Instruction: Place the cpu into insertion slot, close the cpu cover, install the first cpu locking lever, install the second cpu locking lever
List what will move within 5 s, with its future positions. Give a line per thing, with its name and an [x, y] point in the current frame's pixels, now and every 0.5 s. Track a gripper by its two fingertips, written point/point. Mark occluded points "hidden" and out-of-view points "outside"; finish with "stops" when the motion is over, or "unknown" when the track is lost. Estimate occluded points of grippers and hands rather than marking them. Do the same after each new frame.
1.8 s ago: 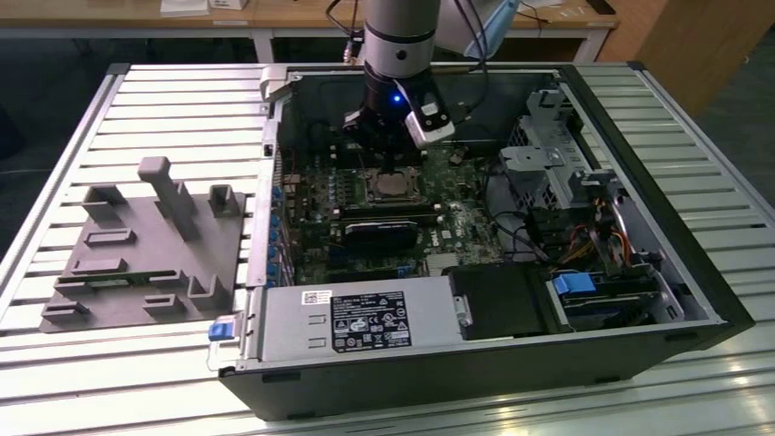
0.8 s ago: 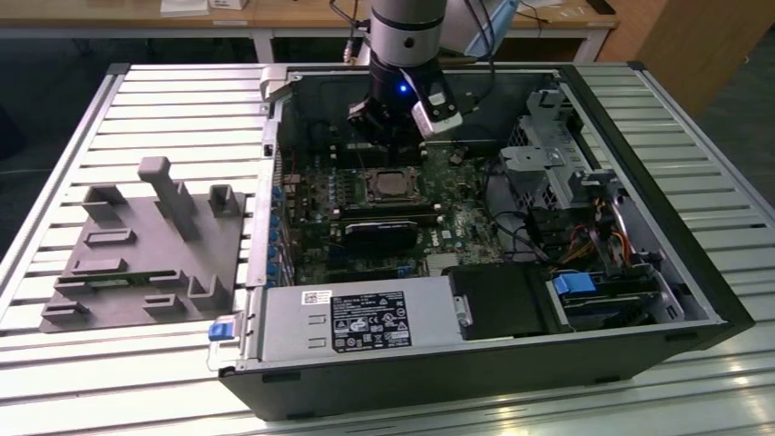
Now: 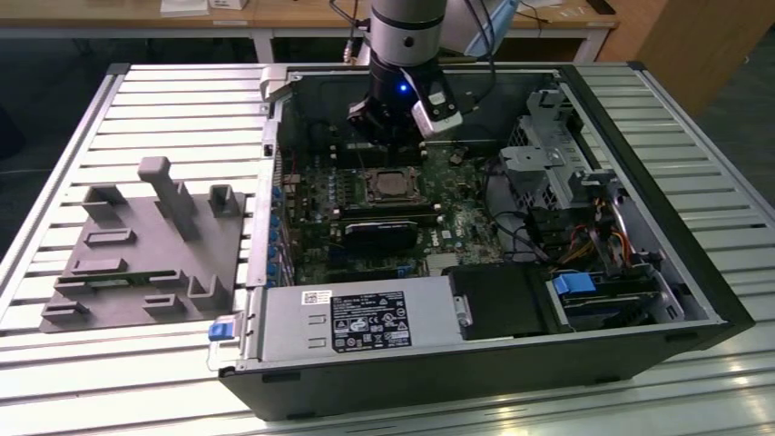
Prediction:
gripper: [392, 167]/[392, 167] [392, 167]/[392, 167] [392, 167]/[392, 167] [393, 164]/[392, 164] [393, 159]/[393, 159] [393, 155]/[393, 155] [391, 155]/[391, 155] [383, 156]/[383, 156] [374, 156]/[374, 156] [365, 157]/[365, 157] [357, 157]/[357, 157]

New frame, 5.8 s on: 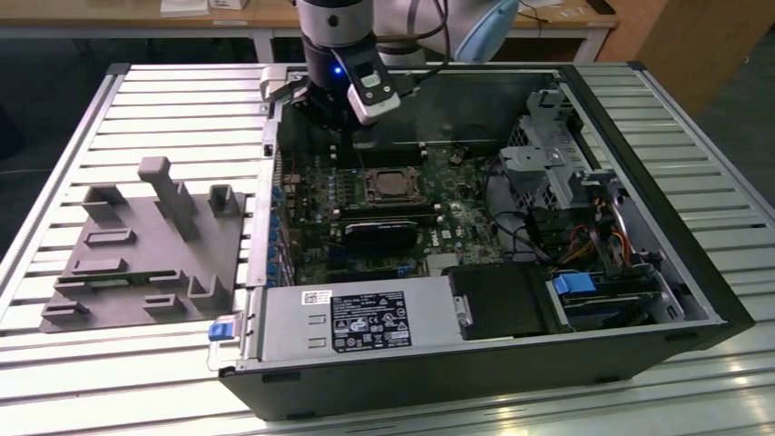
metal CPU locking lever: [360, 156] [360, 156] [360, 156] [360, 156] [360, 156] [360, 156] [362, 155] [370, 155] [383, 158] stops
gripper: [350, 153]/[350, 153] [347, 150]/[347, 150] [346, 147]/[346, 147] [346, 144]/[346, 144] [347, 146]/[347, 146] [348, 148]/[347, 148] [353, 148]/[353, 148] [363, 148]/[363, 148] [373, 147]/[373, 147] stops

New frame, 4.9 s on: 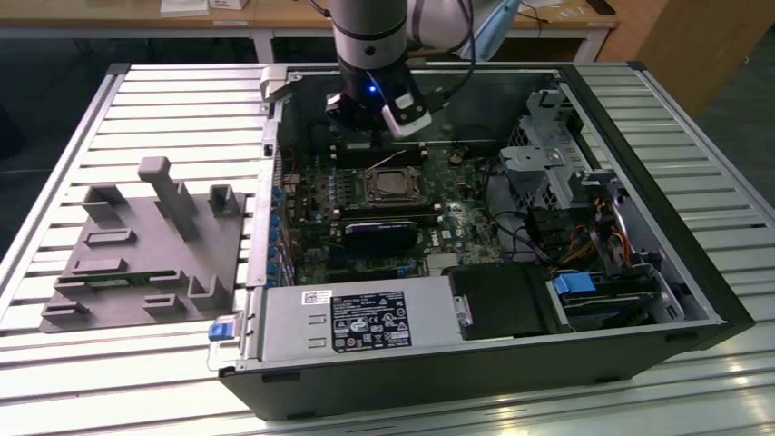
gripper: [377, 147]/[377, 147] [378, 149]/[378, 149] [380, 149]/[380, 149] [385, 149]/[385, 149] [389, 149]/[388, 149] [389, 149]/[389, 149] [389, 149]/[389, 149] [389, 151]/[389, 151] stops

